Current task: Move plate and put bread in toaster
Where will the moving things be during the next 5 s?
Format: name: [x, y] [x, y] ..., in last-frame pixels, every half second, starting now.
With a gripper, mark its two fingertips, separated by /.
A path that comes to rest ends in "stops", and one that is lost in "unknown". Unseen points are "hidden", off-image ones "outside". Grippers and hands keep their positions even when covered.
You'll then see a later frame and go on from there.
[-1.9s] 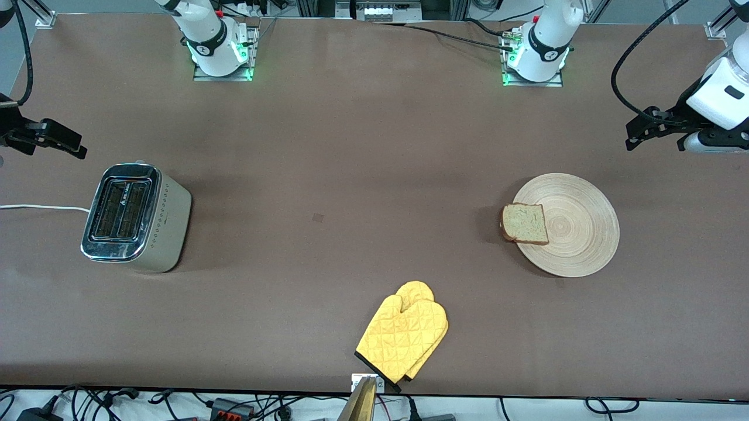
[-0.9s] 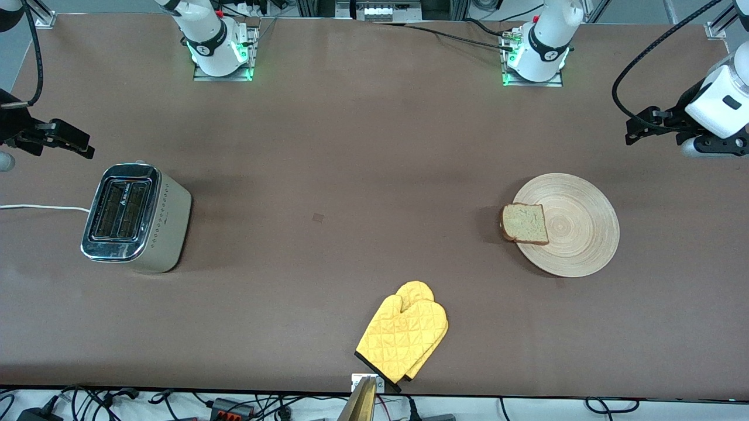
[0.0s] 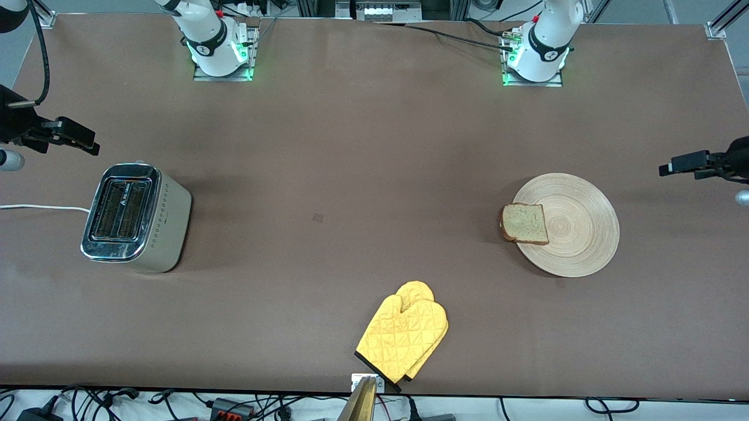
round wooden plate: [565, 225] [565, 225] [565, 225] [565, 224] [564, 224] [563, 223] [551, 223] [514, 226] [460, 224] [390, 215] [349, 201]
slice of bread: [524, 223] [524, 223] [524, 223] [524, 223] [521, 222] [519, 220] [507, 219] [469, 222] [416, 221] [347, 217] [307, 204]
robot's left gripper: [663, 172]/[696, 175] [665, 198]/[676, 204] [634, 211]/[636, 215] [613, 215]/[615, 218] [600, 218]/[602, 220] [596, 218]/[596, 218] [590, 217]/[590, 217] [558, 223]/[558, 223] [493, 222]/[493, 222] [415, 208]/[416, 209] [381, 191]/[382, 191]
robot's right gripper: [49, 149]/[95, 151] [65, 156]/[110, 158] [72, 157]/[118, 157] [73, 157]/[119, 157] [73, 157]/[119, 157] [73, 157]/[119, 157] [73, 158]/[118, 158] [73, 159]/[118, 159] [71, 159]/[116, 160] [66, 160]/[111, 162] [77, 166]/[118, 167]

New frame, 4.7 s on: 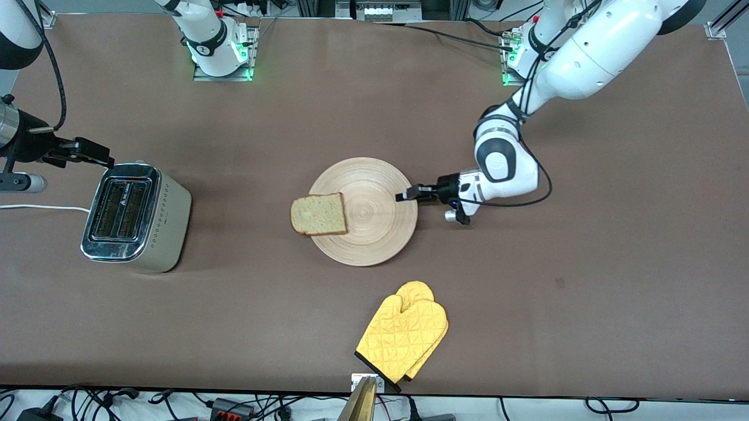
round wooden plate: [362, 212] [346, 200] stops
slice of bread: [320, 215] [304, 202] stops
robot's left gripper: [395, 200]/[396, 200] [377, 189]/[378, 190] [373, 193]/[379, 195] [407, 214]/[419, 225] [462, 217]/[468, 234] [523, 207]/[528, 227] [568, 187]/[589, 206] [583, 181]/[624, 195] [578, 198]/[621, 209] [592, 154]/[640, 163] [616, 145]/[669, 147]
robot's right gripper: [67, 163]/[110, 164] [86, 167]/[126, 168] [122, 168]/[160, 170] [171, 178]/[206, 180] [207, 192]/[238, 195] [237, 191]/[265, 194] [252, 198]/[278, 199] [265, 202]/[290, 203] [270, 203]/[295, 204] [272, 203]/[296, 205] [276, 204]/[295, 205]

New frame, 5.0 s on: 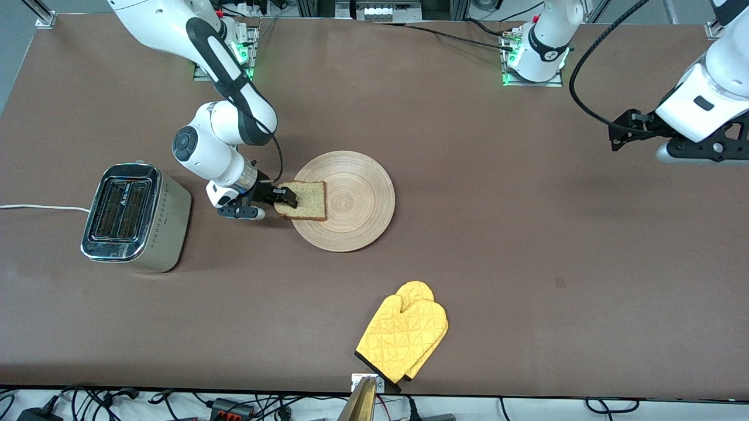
slice of bread: [301, 200] [304, 201] [307, 202] [306, 203] [278, 198] [199, 183] [132, 182] [104, 192] [109, 202] [117, 212] [122, 214]
robot's right gripper: [277, 204]/[295, 205] [279, 205]/[296, 207] [282, 207]/[295, 208] [286, 205]/[293, 206] [272, 202]/[275, 203] [178, 184]/[182, 184] [106, 188]/[110, 188] [78, 196]/[83, 196] [90, 210]/[94, 209] [105, 223]/[109, 223] [109, 227]/[113, 226]

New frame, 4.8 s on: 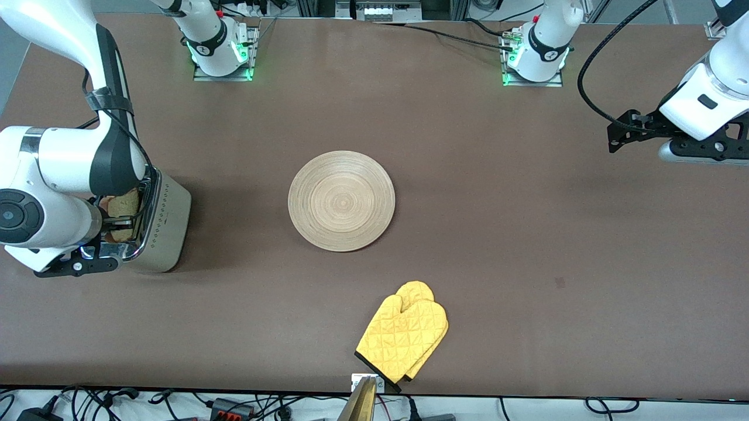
robot's right gripper: [109, 224]/[113, 224] [112, 228]/[116, 227] [100, 228]/[127, 227] [87, 209]/[132, 209] [80, 192]/[125, 191] [84, 191]/[129, 189] [75, 191]/[120, 190] [56, 183]/[100, 185] [44, 173]/[87, 175] [62, 158]/[106, 160] [55, 154]/[101, 156]

